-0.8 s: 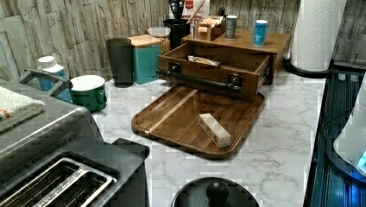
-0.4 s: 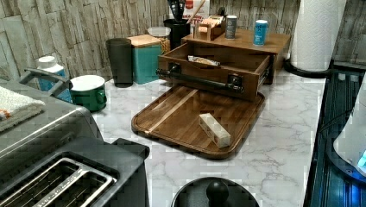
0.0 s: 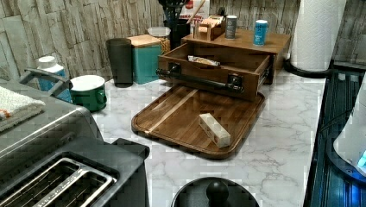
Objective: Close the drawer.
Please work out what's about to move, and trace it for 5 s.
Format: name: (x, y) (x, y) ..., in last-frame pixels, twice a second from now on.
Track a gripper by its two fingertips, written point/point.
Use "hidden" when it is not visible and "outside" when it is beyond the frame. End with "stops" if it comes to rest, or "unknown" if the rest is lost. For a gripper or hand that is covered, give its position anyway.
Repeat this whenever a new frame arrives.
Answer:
wooden drawer with black handle: (214, 70) (214, 70) (214, 70) (214, 70) (219, 66) (225, 62) (230, 57) (232, 55) stops
black robot gripper: (173, 32)/(175, 30) (177, 63)/(179, 61) (185, 83)/(187, 81) (190, 89)/(192, 87) (197, 84)/(199, 82) (205, 78)/(207, 76) (213, 72)/(215, 70) (218, 70)/(219, 67) stops

